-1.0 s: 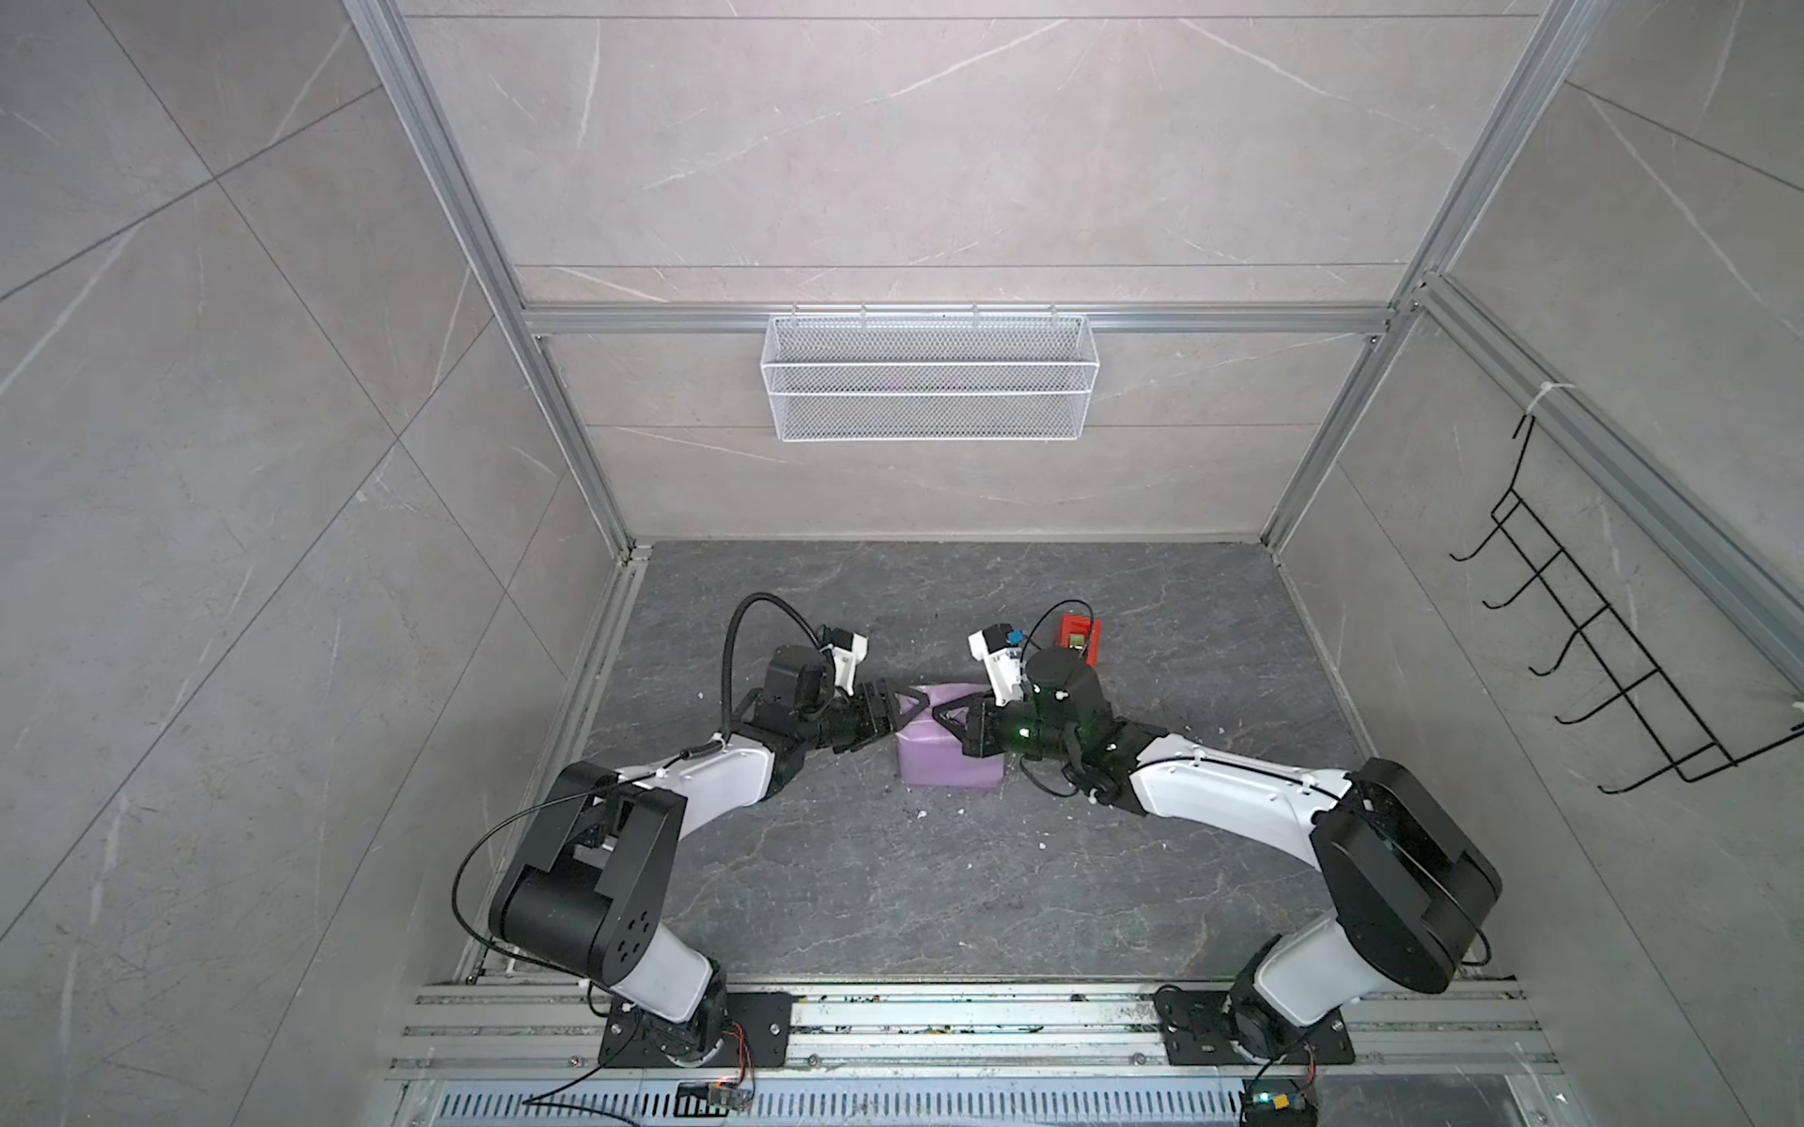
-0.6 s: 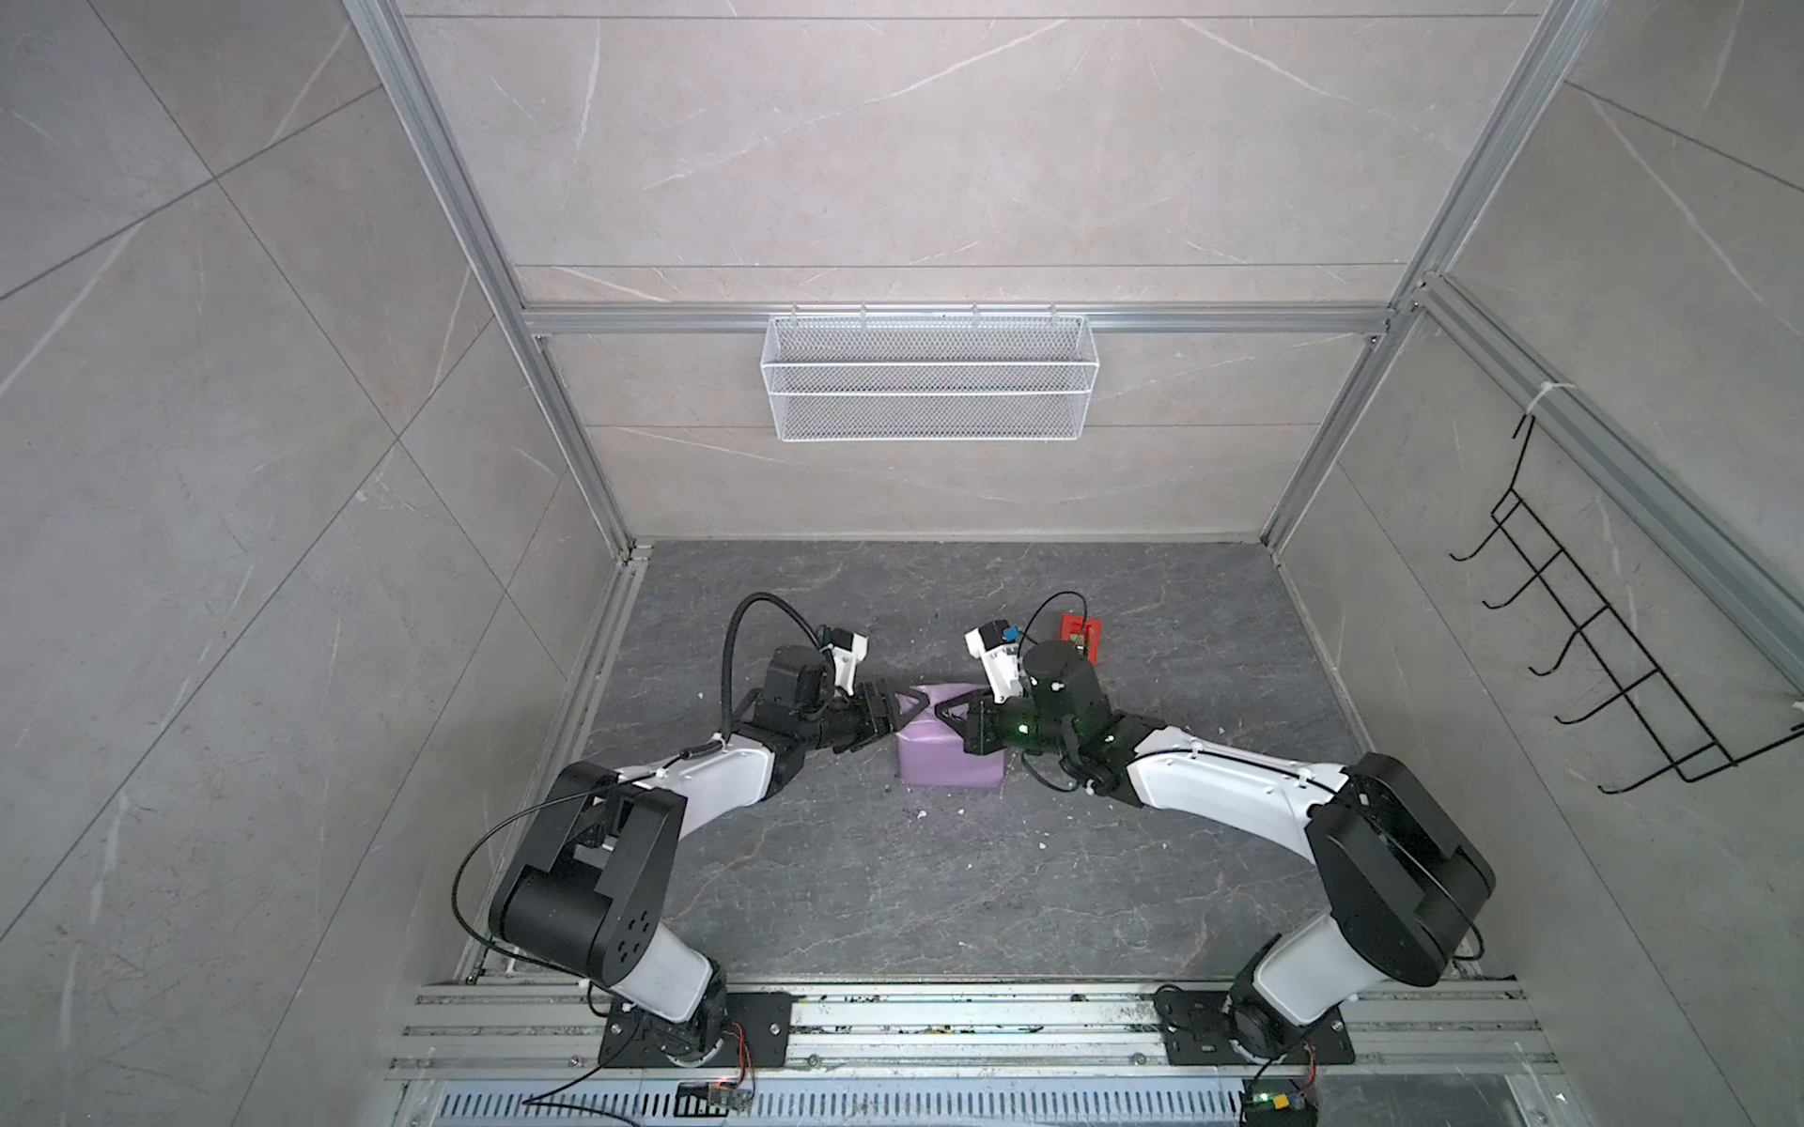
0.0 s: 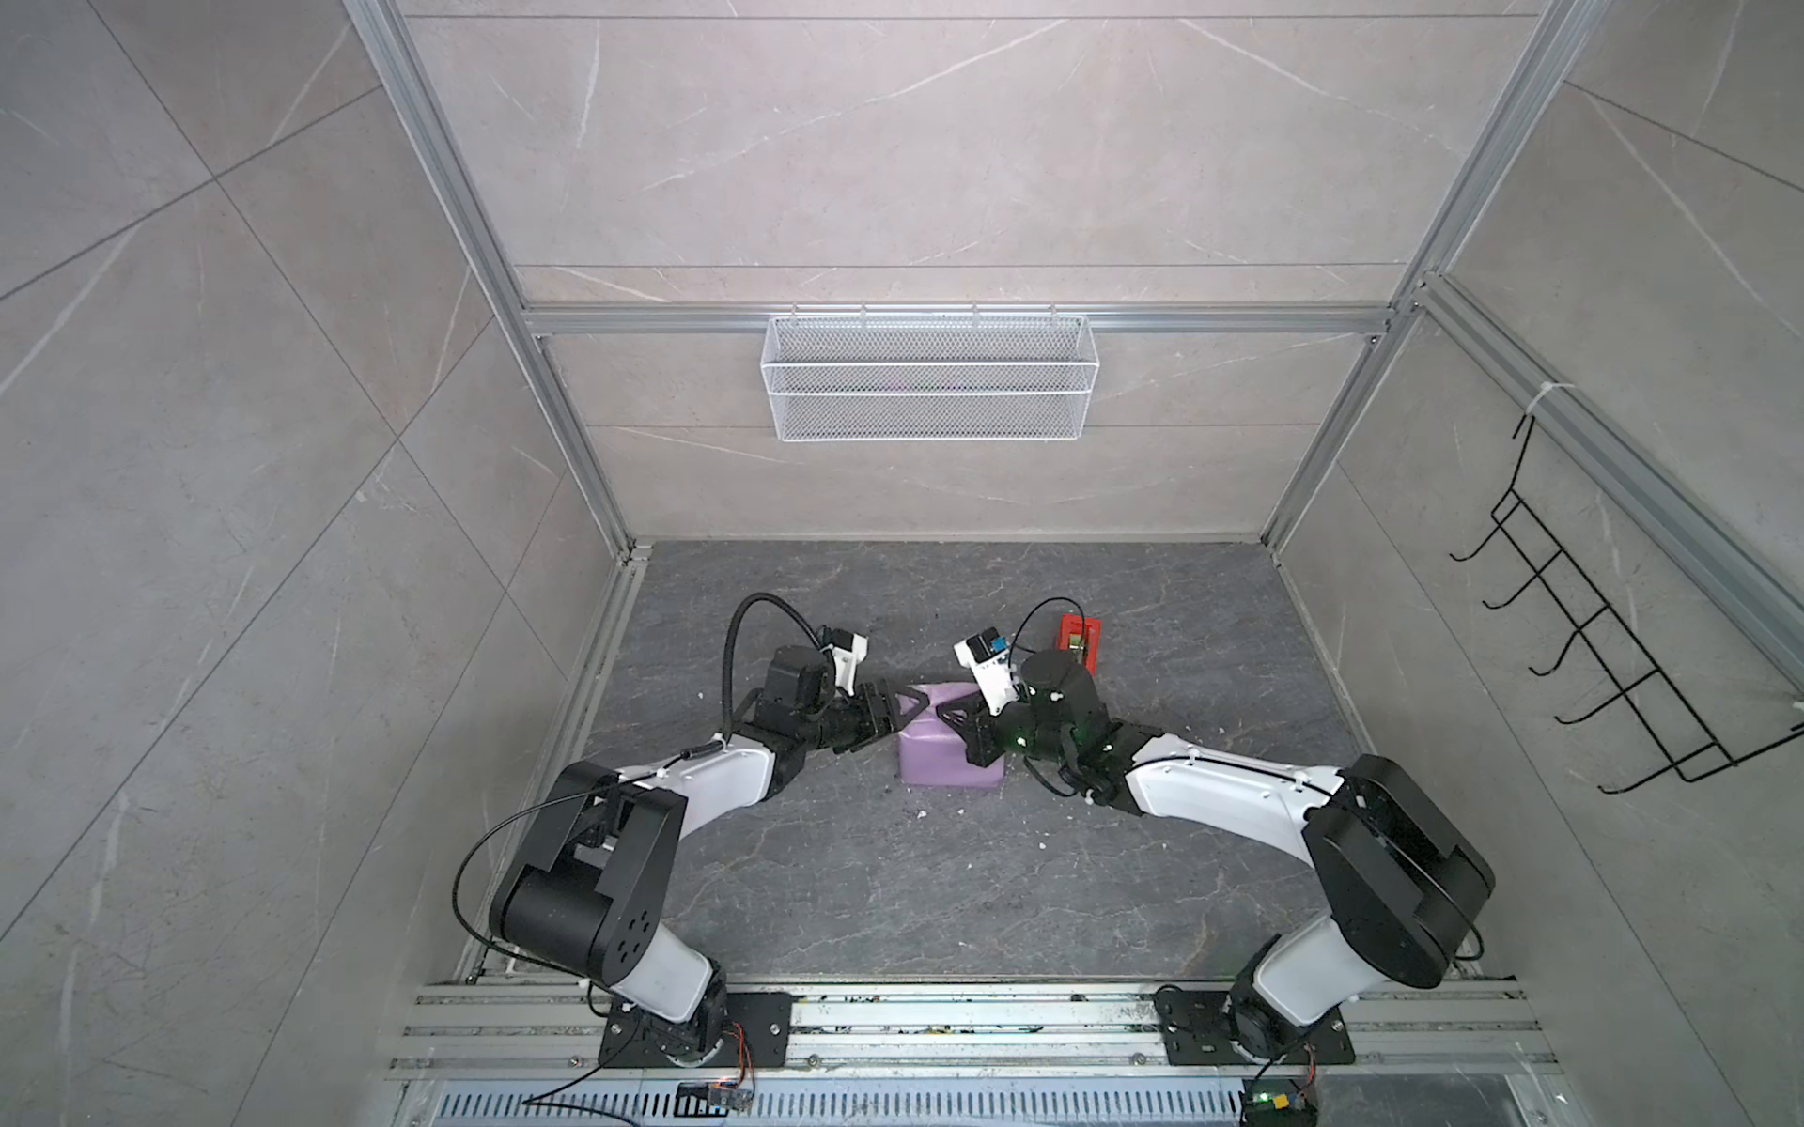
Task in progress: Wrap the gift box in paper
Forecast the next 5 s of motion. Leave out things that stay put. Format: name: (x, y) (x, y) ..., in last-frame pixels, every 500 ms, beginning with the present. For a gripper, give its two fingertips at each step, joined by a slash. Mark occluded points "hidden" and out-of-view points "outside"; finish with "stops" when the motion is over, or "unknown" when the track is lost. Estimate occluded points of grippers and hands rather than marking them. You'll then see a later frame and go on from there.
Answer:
right gripper: (933, 707)/(939, 716) (929, 711)/(933, 718) (925, 716)/(930, 721) (925, 715)/(930, 721) (925, 710)/(930, 717) (939, 693)/(945, 700) (954, 680)/(960, 689) (940, 703)/(946, 712) (945, 692)/(951, 700) (941, 716)/(946, 724) (958, 743)/(964, 752)

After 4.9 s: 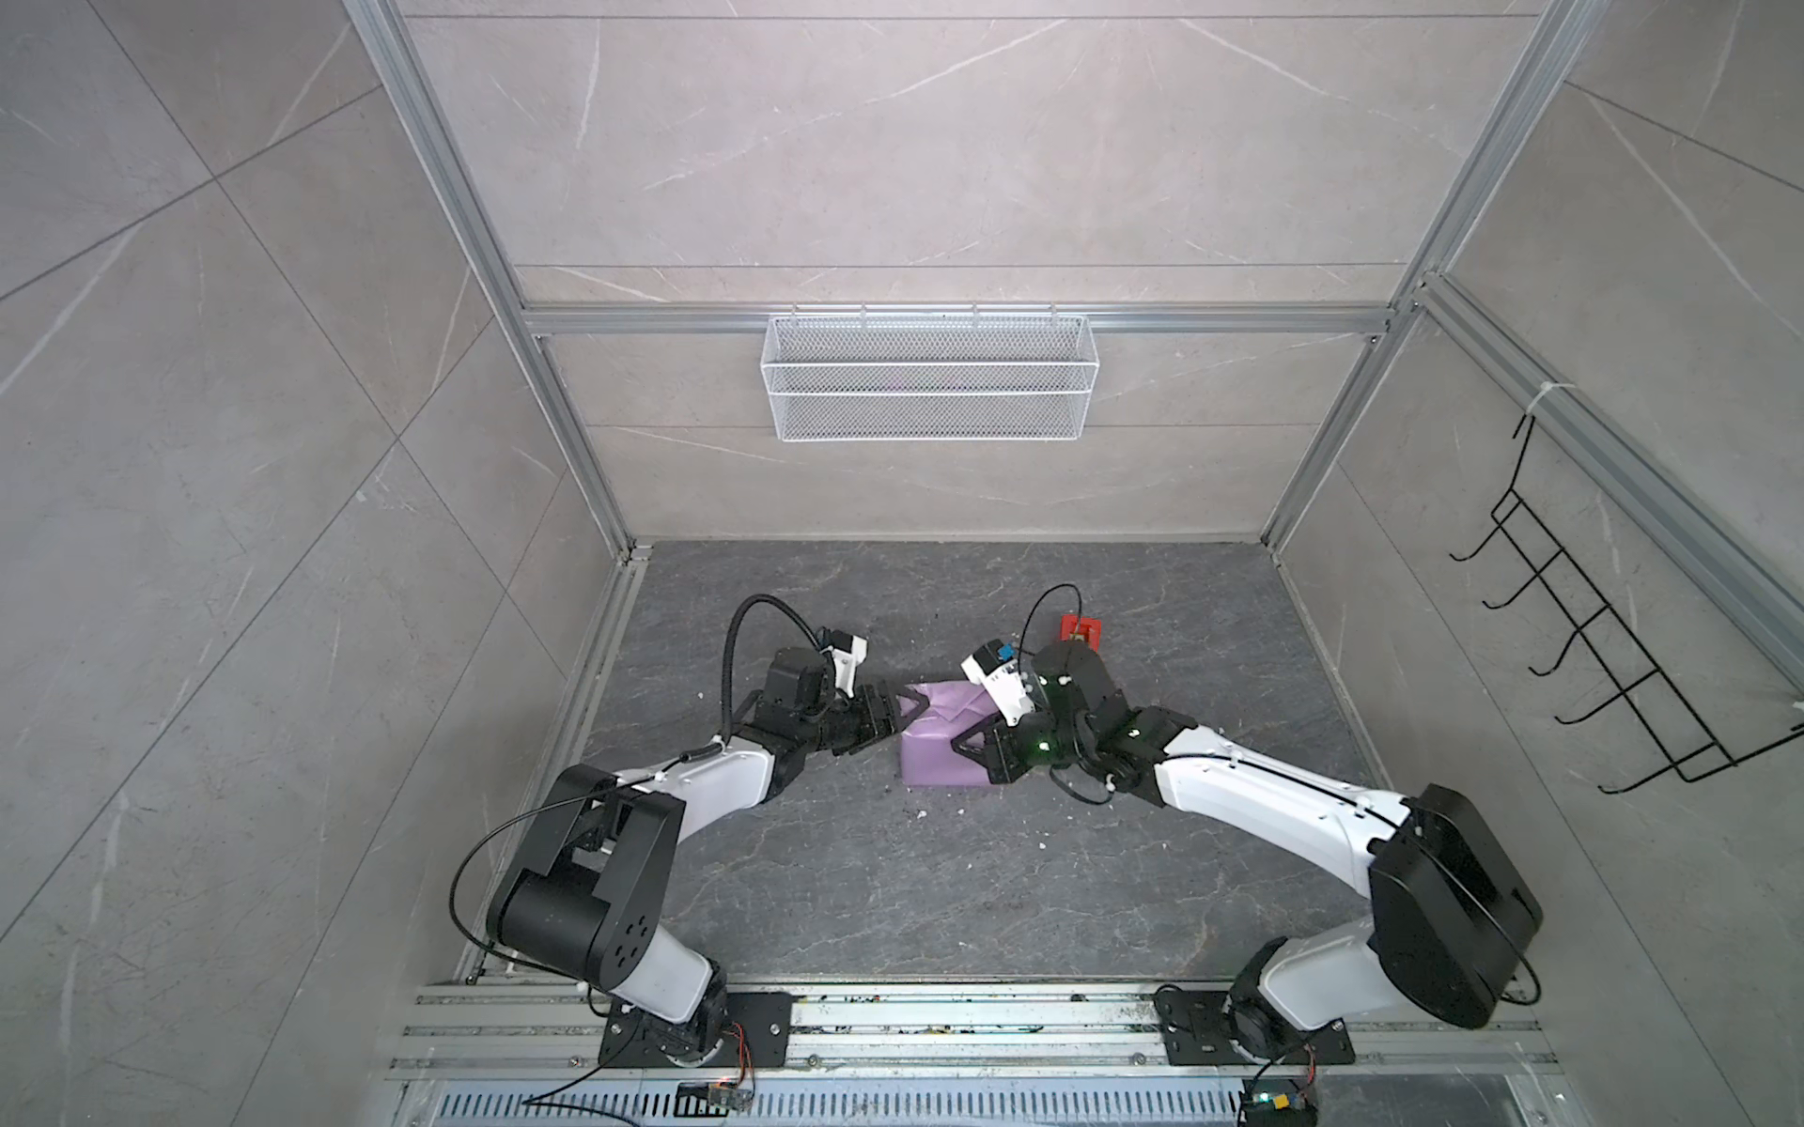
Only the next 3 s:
purple wrapped gift box: (953, 735) (955, 733) (953, 722) (948, 683) (947, 669) stops
left gripper: (930, 699)/(905, 724) (918, 696)/(900, 726) (933, 715)/(918, 746) (914, 675)/(905, 704) (823, 664)/(827, 703) (768, 692)/(779, 732) (757, 709)/(766, 744)
right gripper: (950, 738)/(956, 747) (992, 762)/(998, 772) (982, 722)/(996, 750) (984, 674)/(1001, 703) (1084, 671)/(1082, 708) (1137, 691)/(1131, 730) (1140, 698)/(1132, 738)

